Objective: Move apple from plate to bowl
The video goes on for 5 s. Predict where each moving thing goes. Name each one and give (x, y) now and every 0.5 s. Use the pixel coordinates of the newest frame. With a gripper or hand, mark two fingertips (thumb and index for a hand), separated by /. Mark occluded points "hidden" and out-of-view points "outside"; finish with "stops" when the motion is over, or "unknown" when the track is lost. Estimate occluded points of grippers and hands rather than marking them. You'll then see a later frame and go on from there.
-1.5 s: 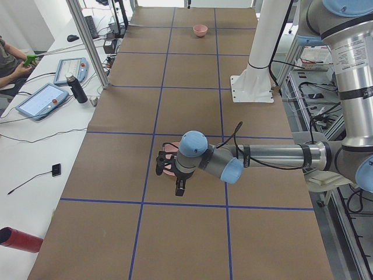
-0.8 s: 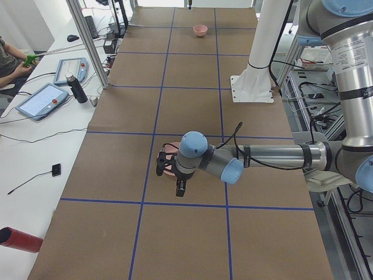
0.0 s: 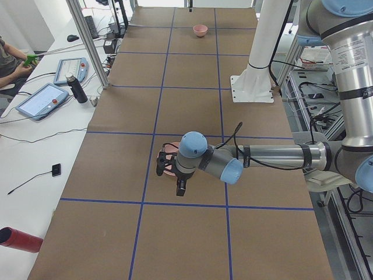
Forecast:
small pink bowl: (200, 30) (200, 30) (200, 30) (200, 31) (201, 31) (201, 31) (199, 31) (197, 31) (194, 40) (190, 62) (186, 80)
robot's right gripper: (189, 13)/(188, 8) (191, 15)/(189, 10) (193, 23)/(192, 19) (196, 27)/(194, 23) (198, 26)/(196, 22) (200, 29)/(198, 25) (199, 30)/(198, 28) (197, 30)/(197, 30) (191, 35)/(191, 35) (186, 62)/(186, 62) (187, 78)/(187, 78)

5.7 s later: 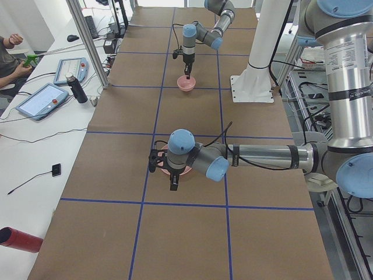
red-yellow apple: hidden (179, 158) (179, 158) (179, 148) (180, 127) (181, 106) (182, 89) (183, 78) (184, 80) (185, 82) (186, 83)
hand on the right: (18, 36)/(22, 40) (31, 49)/(36, 50) (35, 57)/(39, 59) (33, 60)/(37, 63) stops
robot's left gripper: (173, 187)/(174, 168) (167, 168)/(169, 152) (173, 161)/(176, 146) (177, 165)/(180, 151) (180, 163)/(181, 151) (177, 123)/(177, 113) (183, 89)/(182, 80) (183, 83)/(183, 75) (186, 85)/(186, 77) stops
robot's right gripper: (187, 80)/(187, 80) (187, 75)/(189, 71) (186, 73)/(189, 67) (186, 72)/(189, 67) (185, 67)/(188, 61) (180, 44)/(182, 39) (182, 29)/(181, 24) (183, 27)/(182, 22) stops

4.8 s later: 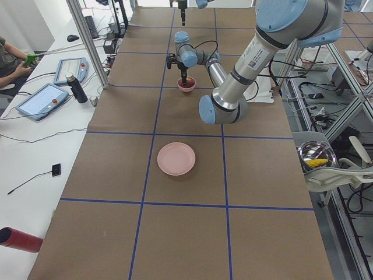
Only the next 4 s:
robot's left gripper: (185, 86)/(185, 77) (189, 91)/(189, 81) (179, 117)/(184, 105) (166, 150)/(173, 135) (163, 166)/(167, 149) (163, 172)/(166, 154) (161, 168)/(164, 151) stops
robot's right gripper: (182, 26)/(182, 22) (182, 26)/(182, 21) (181, 23)/(180, 18) (177, 17)/(177, 12) stops

